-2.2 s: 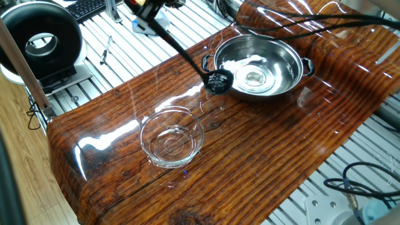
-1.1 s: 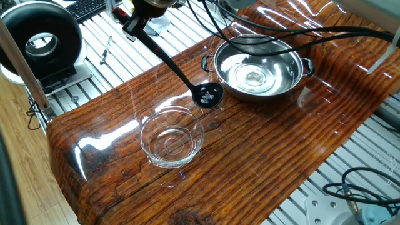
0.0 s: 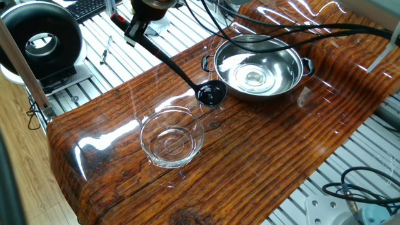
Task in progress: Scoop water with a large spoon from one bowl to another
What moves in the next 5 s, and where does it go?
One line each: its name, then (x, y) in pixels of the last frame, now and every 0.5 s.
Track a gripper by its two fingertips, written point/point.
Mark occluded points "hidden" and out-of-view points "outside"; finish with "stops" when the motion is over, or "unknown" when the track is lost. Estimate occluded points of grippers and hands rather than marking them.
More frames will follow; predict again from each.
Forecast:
black ladle: (169, 61) (157, 70) (145, 76) (127, 87) (127, 89) (128, 92) (128, 94) (131, 98) (133, 99) (138, 99) (139, 101)
gripper: (134, 41)/(134, 40) (124, 44)/(124, 44) (108, 51)/(109, 51) (95, 57)/(95, 57) (91, 61)/(92, 61) (91, 66)/(91, 66) (96, 68)/(96, 68) (99, 70)/(99, 70) (102, 71)/(102, 71) (106, 70)/(106, 70) (106, 73)/(106, 73)

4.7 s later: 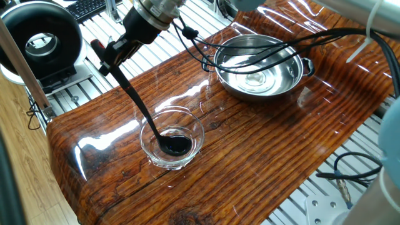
black ladle: (139, 99) (138, 102) (138, 105) (138, 107) (138, 108) (138, 107) (140, 105) (149, 99) (162, 89) (185, 78) (207, 77)
gripper: (106, 70)/(107, 70) (106, 74)/(106, 74) (105, 76)/(105, 76) (103, 78)/(103, 78) (101, 78)/(102, 78) (101, 77)/(102, 77) (102, 76)/(102, 76) (112, 77)/(112, 77) (121, 68)/(122, 68) (143, 57)/(143, 57) (173, 54)/(173, 54)

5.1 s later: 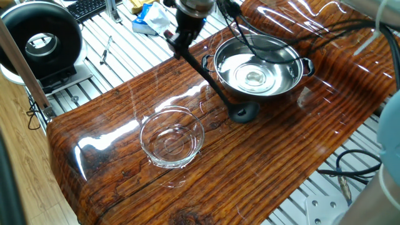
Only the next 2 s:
black ladle: (211, 78) (213, 85) (216, 93) stops
gripper: (178, 55)/(178, 55) (188, 63)/(188, 63) (189, 69)/(189, 69) (189, 72)/(189, 71) (187, 73)/(187, 73)

